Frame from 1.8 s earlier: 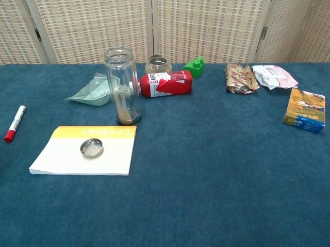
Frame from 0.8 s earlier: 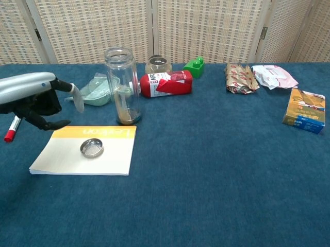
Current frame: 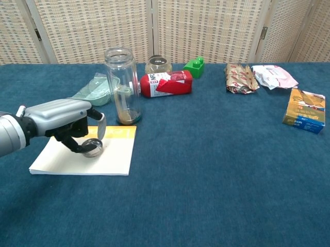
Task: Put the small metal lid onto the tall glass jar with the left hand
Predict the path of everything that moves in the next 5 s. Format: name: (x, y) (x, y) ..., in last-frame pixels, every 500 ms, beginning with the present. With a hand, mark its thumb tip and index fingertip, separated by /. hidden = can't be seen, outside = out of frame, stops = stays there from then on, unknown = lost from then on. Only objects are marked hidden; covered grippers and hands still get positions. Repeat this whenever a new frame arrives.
small round metal lid: (92, 148) (92, 149) (90, 143) (84, 114) (86, 64) (108, 45) (116, 48) (117, 52) (118, 55) (118, 56) (119, 59)
left robot hand: (96, 146)/(100, 139) (93, 147)/(93, 144) (90, 139)/(89, 137) (85, 107)/(83, 105) (87, 55)/(85, 53) (109, 35)/(107, 33) (117, 39)/(115, 37) (118, 44)/(116, 42) (119, 47)/(118, 45) (119, 46)/(121, 45) (118, 47)/(123, 44)

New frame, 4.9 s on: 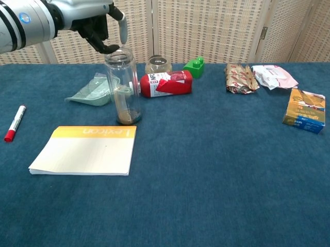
left robot hand: (119, 47)/(124, 44) (114, 49)/(119, 46) (114, 58)/(123, 52) (109, 61)/(118, 55) (108, 67)/(116, 58) (110, 72)/(118, 59) (110, 74)/(119, 61) (110, 71)/(119, 60) (105, 60)/(115, 51) (94, 49)/(107, 34) (44, 48)/(56, 28)

